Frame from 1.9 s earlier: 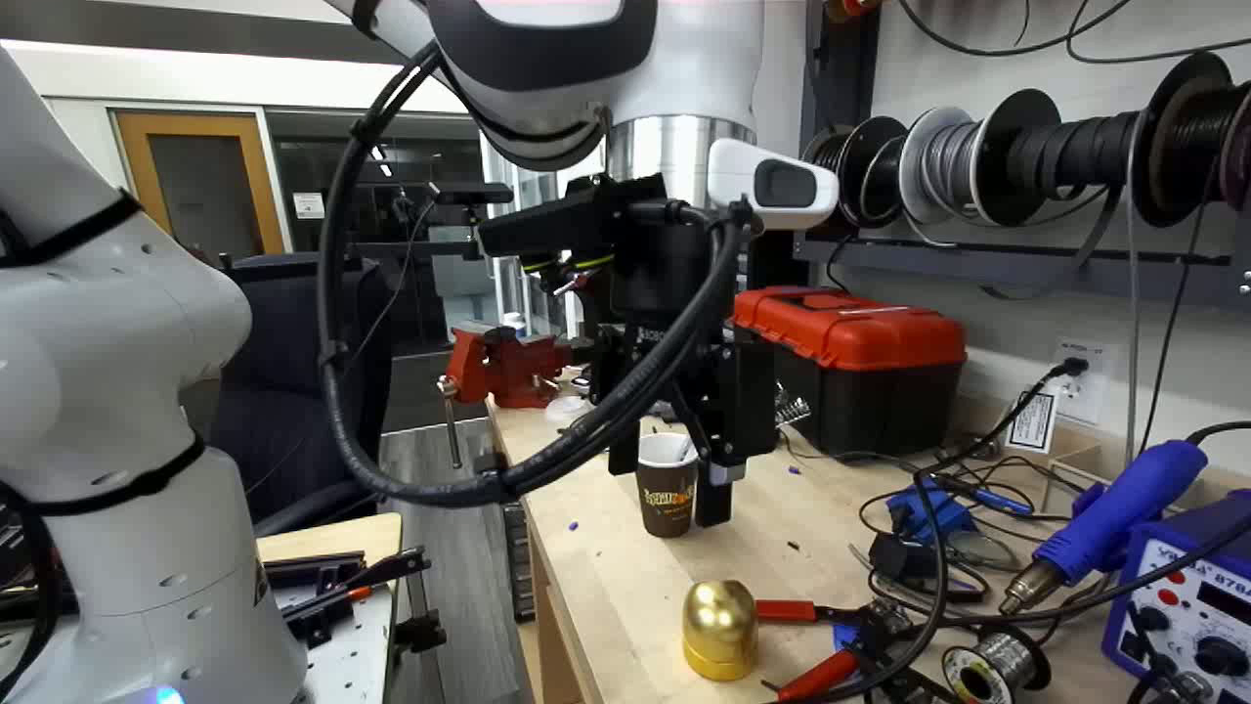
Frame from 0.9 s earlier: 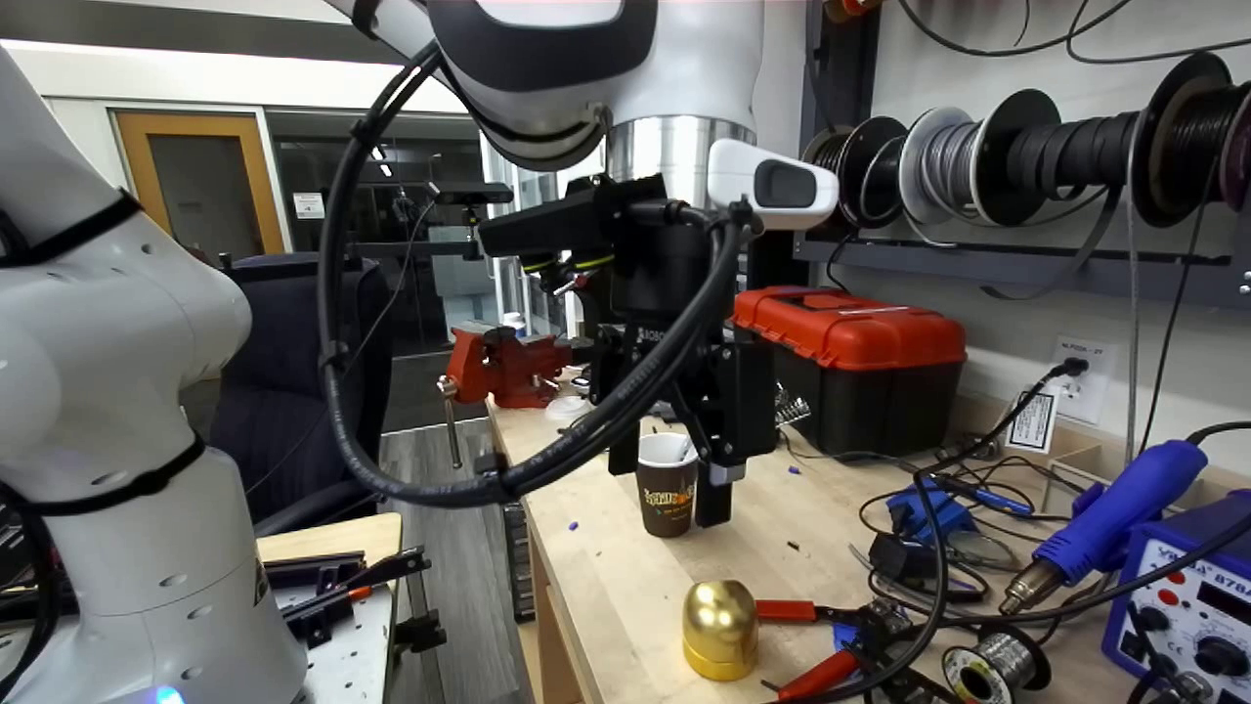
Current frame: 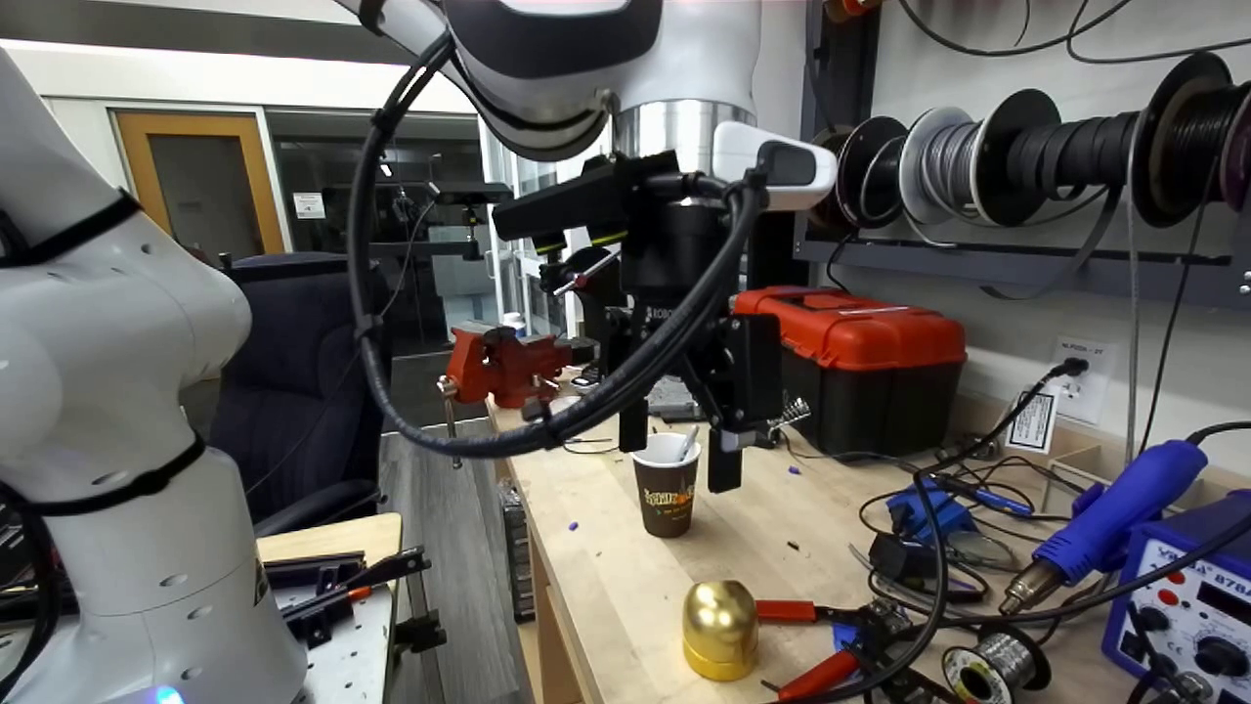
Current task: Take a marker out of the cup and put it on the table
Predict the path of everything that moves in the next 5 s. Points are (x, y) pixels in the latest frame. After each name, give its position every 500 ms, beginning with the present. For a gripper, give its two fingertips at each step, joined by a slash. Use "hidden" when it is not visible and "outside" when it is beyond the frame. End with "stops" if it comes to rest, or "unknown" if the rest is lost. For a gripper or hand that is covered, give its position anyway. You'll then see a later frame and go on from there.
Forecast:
gripper: (719, 492)/(634, 456) (734, 379)/(652, 368) (720, 308)/(646, 306) (742, 315)/(672, 313) (747, 348)/(680, 341) (738, 387)/(673, 374) (725, 407)/(662, 392) (724, 421)/(663, 405) (733, 428)/(672, 410) (733, 441)/(672, 422) (718, 447)/(682, 436)

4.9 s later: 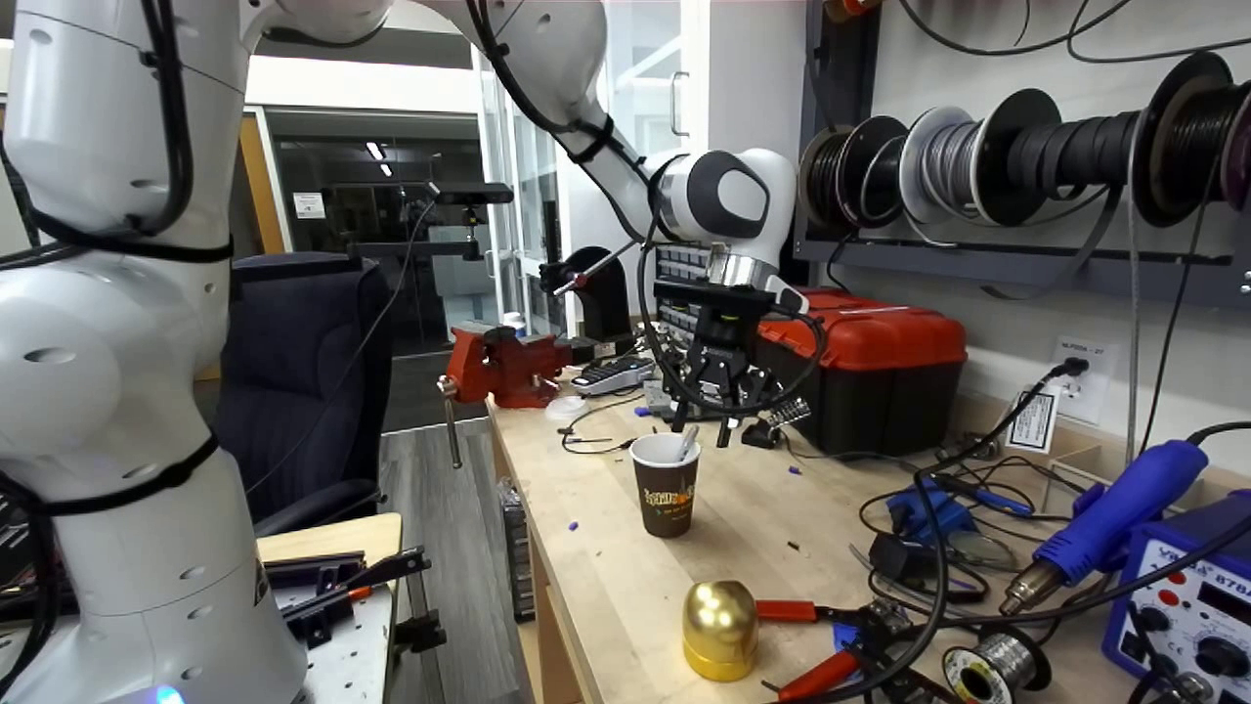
grey marker with black cap: (674, 477) (678, 477) (682, 471) (668, 465) (667, 436) (656, 382) (648, 347) (644, 338) (648, 345) (644, 364) (653, 372)
gripper: (720, 447)/(680, 434) (702, 447)/(696, 445) (699, 443)/(697, 442) (680, 441)/(678, 441) (679, 409)/(677, 409) (679, 354)/(677, 353) (656, 301)/(654, 301) (656, 303)/(654, 303) (661, 314)/(660, 314) (660, 337)/(658, 336) (651, 366)/(649, 365)

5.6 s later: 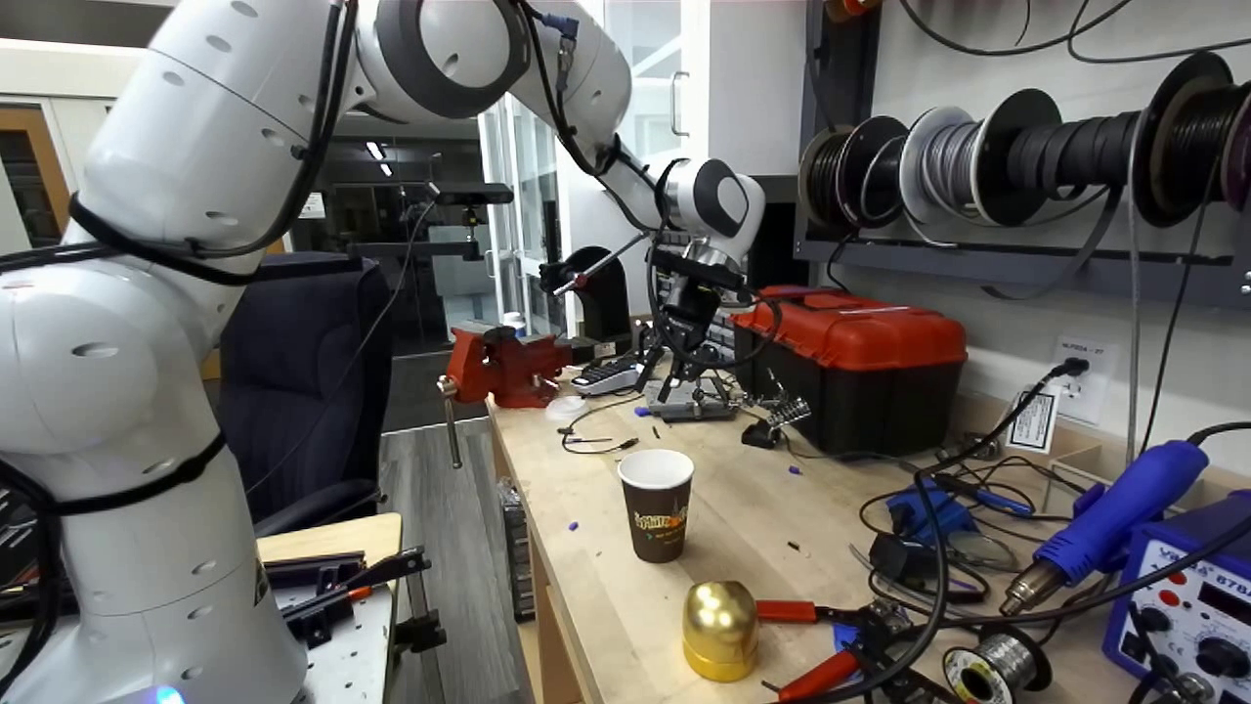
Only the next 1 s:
gripper: (658, 401)/(642, 394) (686, 408)/(642, 391) (691, 406)/(639, 388)

